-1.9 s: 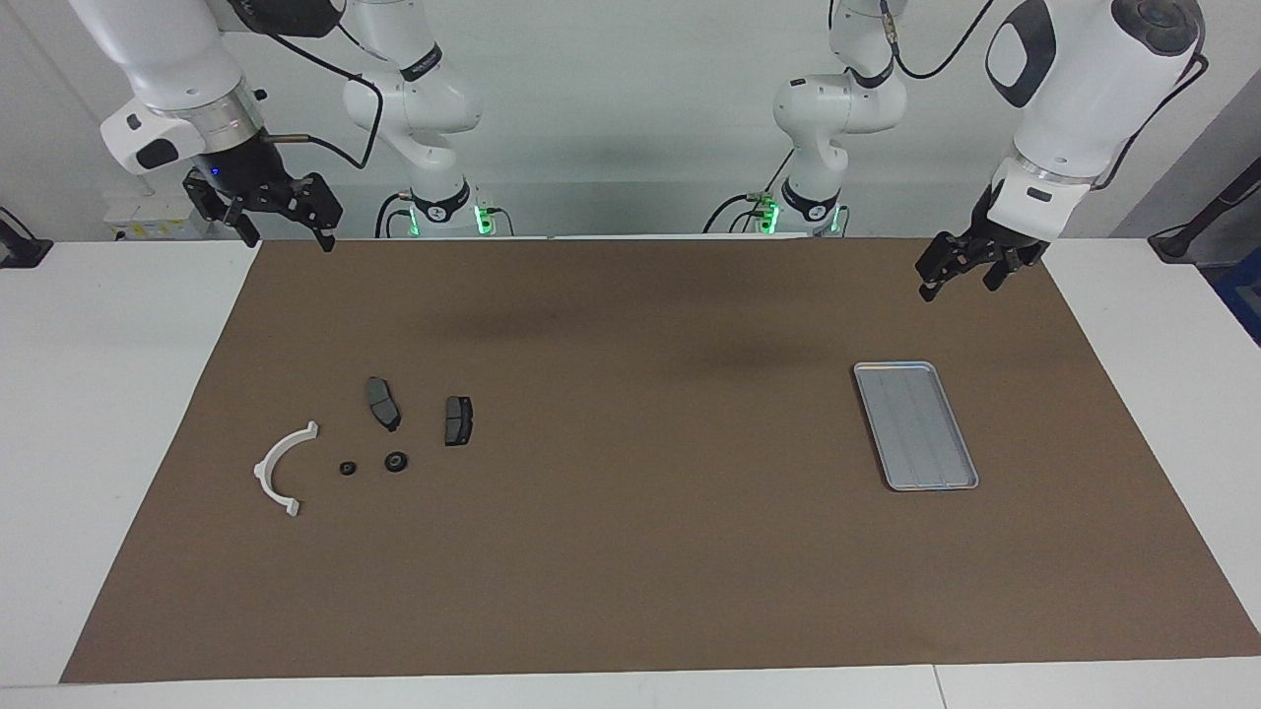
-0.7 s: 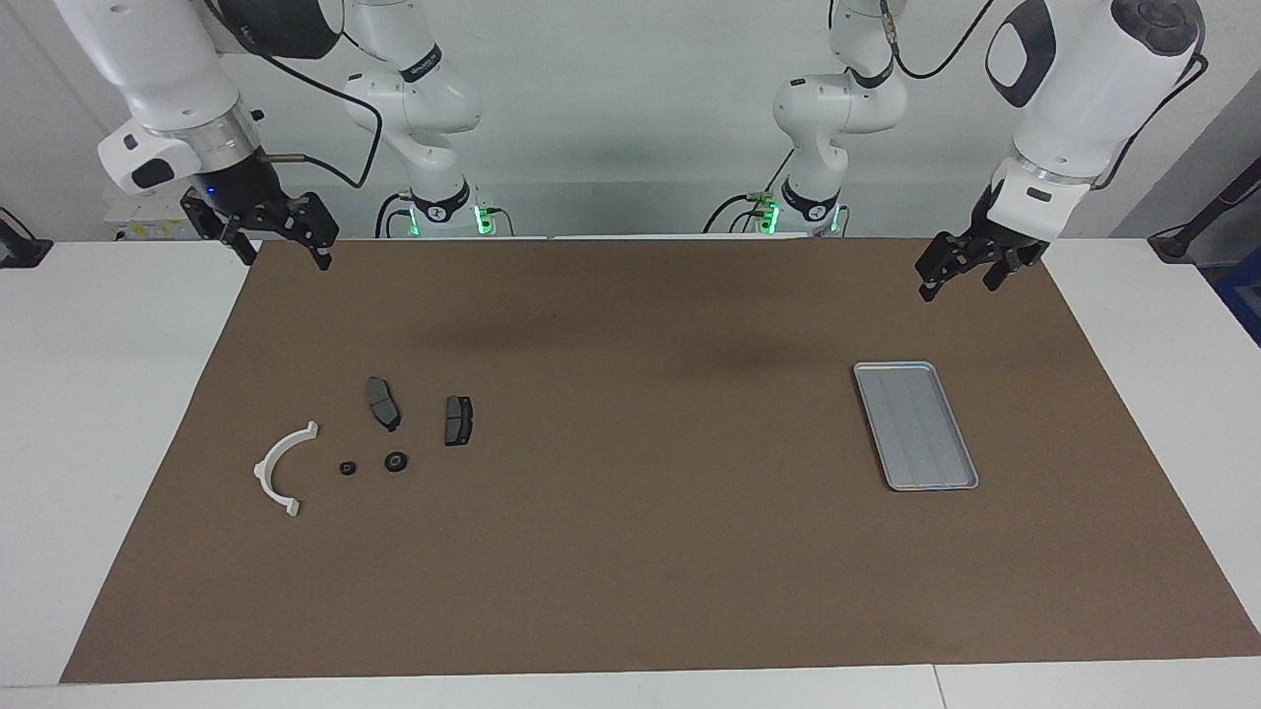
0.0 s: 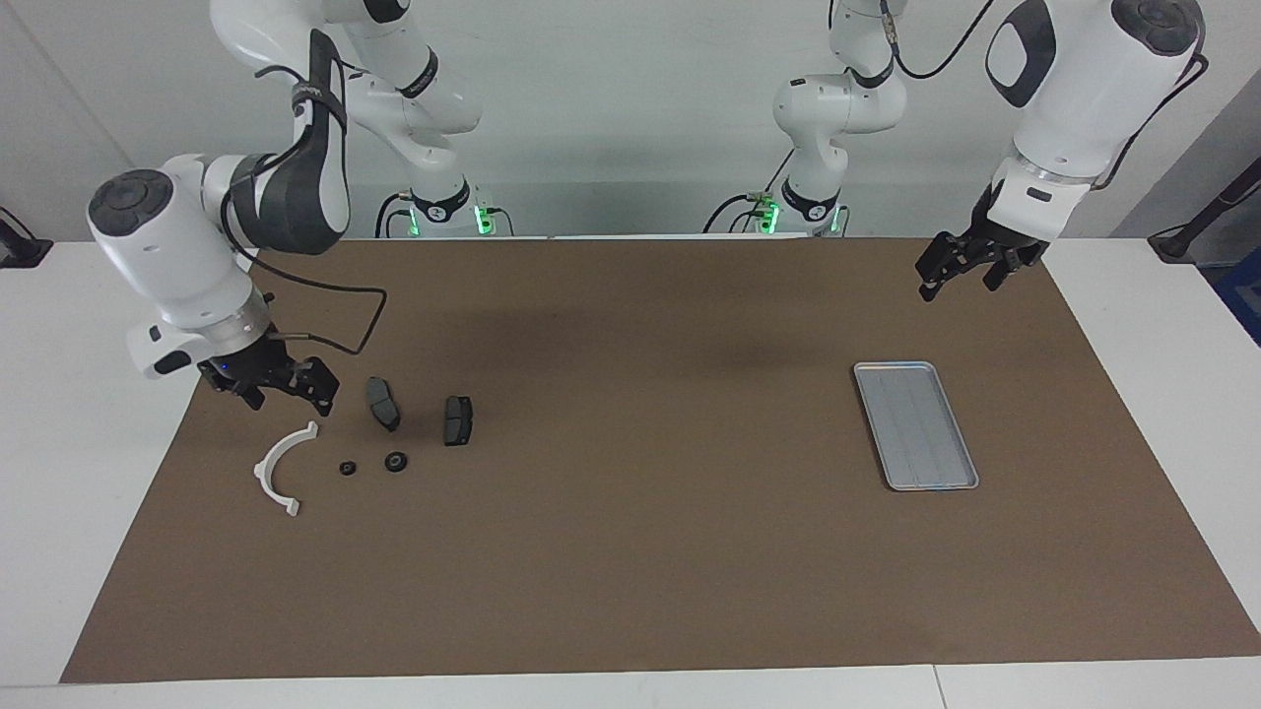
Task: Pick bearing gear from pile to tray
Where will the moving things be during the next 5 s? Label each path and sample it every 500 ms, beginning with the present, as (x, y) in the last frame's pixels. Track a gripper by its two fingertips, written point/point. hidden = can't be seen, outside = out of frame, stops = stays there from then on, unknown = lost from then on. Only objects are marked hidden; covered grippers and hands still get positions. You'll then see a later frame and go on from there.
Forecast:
small black bearing gear: (347, 467) (347, 467) (347, 467) (347, 467) (347, 467) (347, 467) (347, 467) (345, 465) (498, 426) (621, 402) (651, 390)
robot's right gripper: (260, 402)/(323, 408) (289, 444)/(348, 449) (302, 460)/(359, 464) (312, 473)/(368, 475) (322, 470)/(373, 472) (328, 467)/(372, 467) (340, 467)/(353, 467) (339, 466)/(354, 465) (485, 427)/(502, 428) (612, 401)/(627, 402) (644, 392)/(657, 392)

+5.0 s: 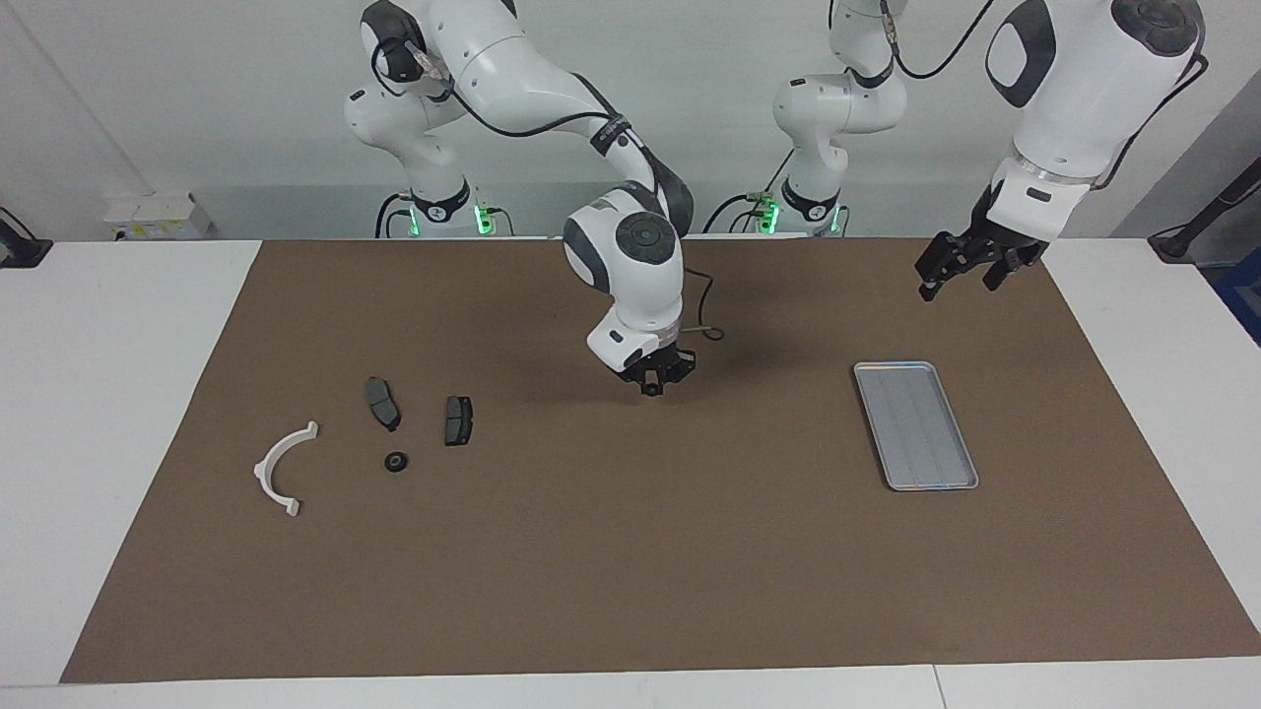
robot's left gripper: (931, 295)/(990, 284) (931, 295)/(990, 284) (930, 295)/(989, 284) (929, 296)/(987, 284) (871, 303)/(927, 289) (751, 357)/(804, 339) (665, 395)/(713, 375) (640, 407)/(685, 386) (634, 405)/(678, 384) stops
robot's right gripper: (644, 391)/(658, 392) (644, 395)/(657, 395) (628, 396)/(658, 398) (438, 416)/(501, 416) (343, 449)/(407, 446) (350, 457)/(411, 455) (354, 456)/(413, 454) (355, 454)/(413, 452) (361, 461)/(417, 458) (366, 465)/(419, 463) (375, 467)/(415, 465)

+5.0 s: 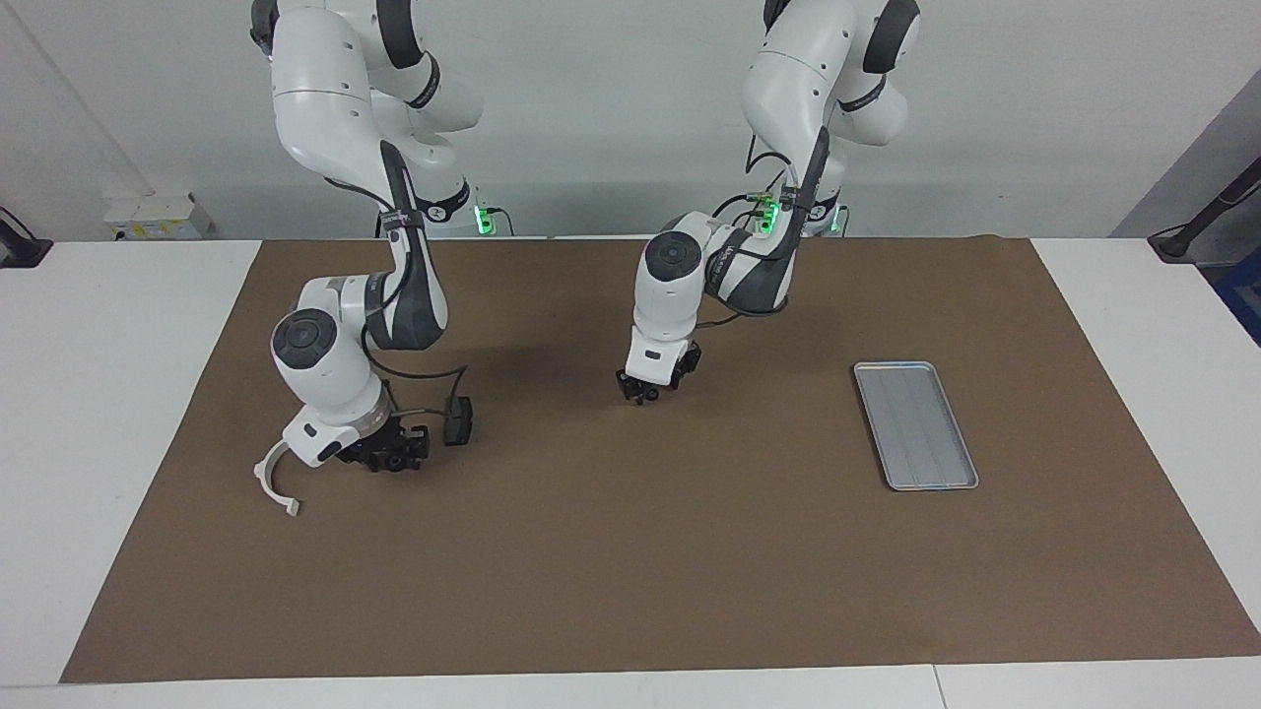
small black bearing gear: (652, 394) (652, 394) (652, 394) (652, 394) (659, 397) (727, 395) (818, 402) (887, 403) (887, 399) stops
larger black bearing gear: (396, 461) (394, 466) (387, 453) (416, 446) (454, 439) (486, 430) (573, 400) (632, 387) (641, 395) stops
robot's left gripper: (637, 403)/(669, 388) (635, 400)/(663, 387) (636, 400)/(663, 388) (644, 398)/(655, 393) (648, 400)/(659, 394) (722, 398)/(733, 392) (822, 407)/(834, 402) (887, 405)/(900, 402) (888, 400)/(901, 398) (874, 397)/(886, 395) (869, 396)/(891, 393)
robot's right gripper: (376, 467)/(414, 465) (385, 470)/(406, 469) (371, 459)/(396, 457) (410, 449)/(434, 448) (450, 441)/(474, 441) (458, 438)/(482, 439) (572, 399)/(594, 402) (624, 390)/(644, 393) (639, 397)/(658, 400) (628, 401)/(658, 404) (543, 415)/(599, 421)

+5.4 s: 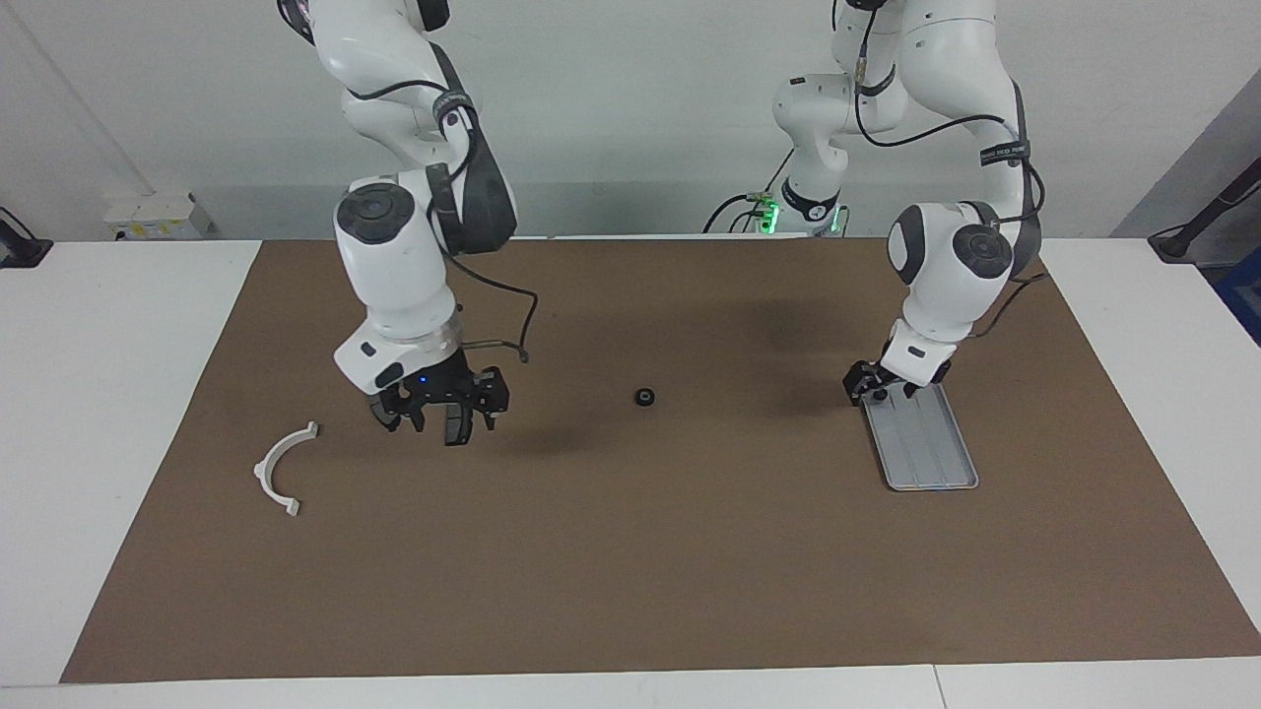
larger black bearing gear: (644, 398) (644, 398) (644, 398) (644, 398) (644, 398) (644, 398) (644, 398) (643, 398) (701, 408) (787, 422) (889, 435)
robot's left gripper: (856, 404)/(905, 396) (754, 400)/(803, 386) (641, 409)/(689, 391) (623, 407)/(668, 385) (621, 404)/(663, 380) (622, 406)/(661, 385) (626, 409)/(660, 389) (635, 405)/(650, 397) (663, 415)/(678, 405) (794, 429)/(811, 419) (895, 439)/(913, 432)
robot's right gripper: (422, 426)/(487, 425) (293, 346)/(367, 341) (266, 291)/(340, 290) (242, 279)/(315, 281) stops

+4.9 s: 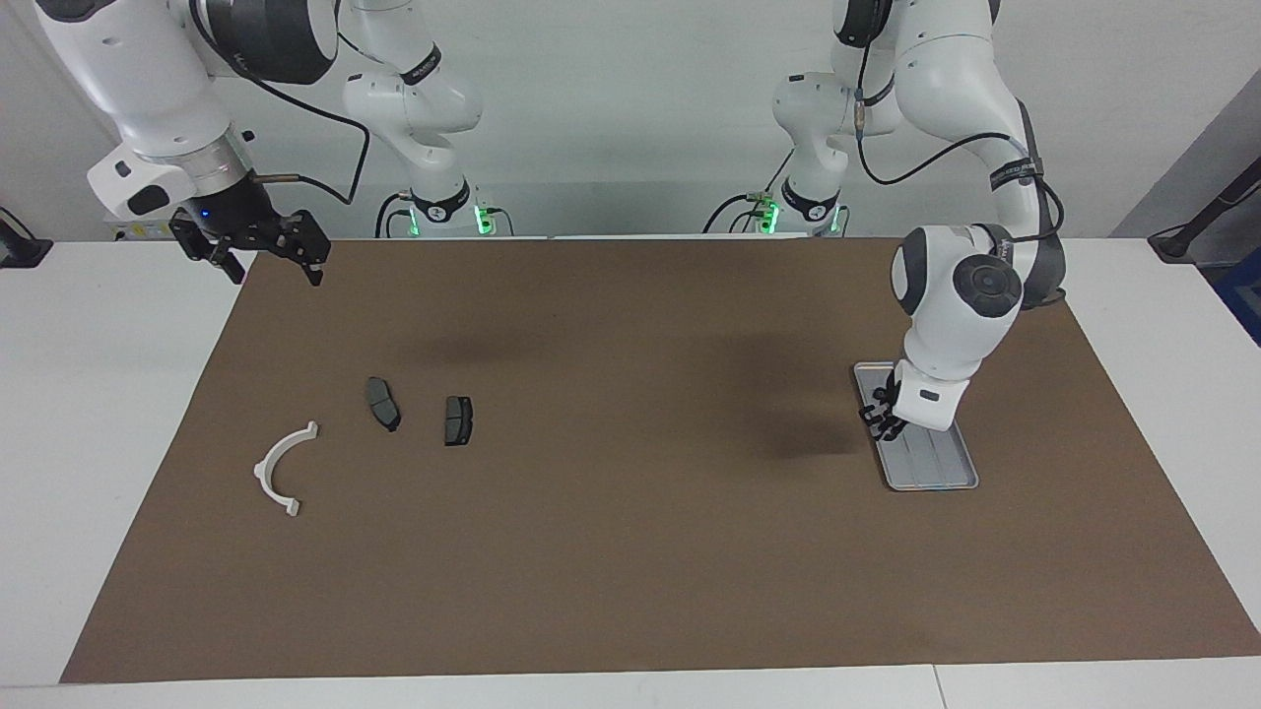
larger black bearing gear: (883, 433) (908, 439) (893, 435) stops
robot's left gripper: (877, 437)/(895, 429) (904, 443)/(922, 438) (889, 442)/(906, 436) (885, 441)/(916, 432) (928, 403)/(978, 387) (946, 316)/(998, 301) (955, 300)/(1010, 288) (943, 307)/(999, 297) stops
robot's right gripper: (242, 278)/(315, 280) (243, 278)/(315, 280) (244, 278)/(316, 280) (244, 279)/(316, 281) (244, 279)/(317, 281) (243, 280)/(315, 282) (228, 281)/(300, 284) (226, 285)/(299, 288) (227, 285)/(299, 288) (232, 286)/(304, 288) (270, 291)/(342, 291)

